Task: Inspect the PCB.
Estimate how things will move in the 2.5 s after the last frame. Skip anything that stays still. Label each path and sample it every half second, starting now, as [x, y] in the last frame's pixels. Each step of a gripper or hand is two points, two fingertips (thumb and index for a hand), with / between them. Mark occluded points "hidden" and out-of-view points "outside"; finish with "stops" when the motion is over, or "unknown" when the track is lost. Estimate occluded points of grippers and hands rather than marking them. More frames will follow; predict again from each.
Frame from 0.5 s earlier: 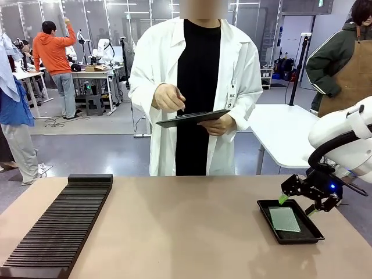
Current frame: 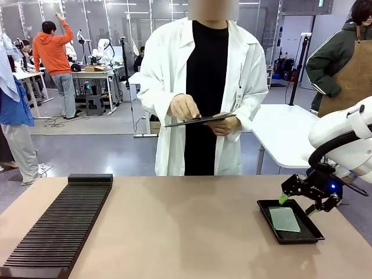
black clipboard with paper: [201, 120] [192, 127] [186, 129] [182, 129] [182, 132] [183, 136]
pen: [194, 115] [189, 124] [184, 128] [180, 127] [181, 131] [183, 137]
hand on the left: [196, 112]/[199, 117] [169, 122]/[165, 128] [157, 124]/[150, 132] [155, 122]/[148, 131] [160, 125]/[152, 133] [167, 128]/[158, 136]
hand on the right: [213, 116]/[204, 124] [200, 119]/[199, 129] [194, 120]/[196, 132] [193, 120]/[194, 133] [198, 124]/[200, 135] [205, 128]/[208, 137]
robot's right gripper: [305, 214]/[281, 202] [321, 203]/[300, 185] outside/[368, 184] outside stops

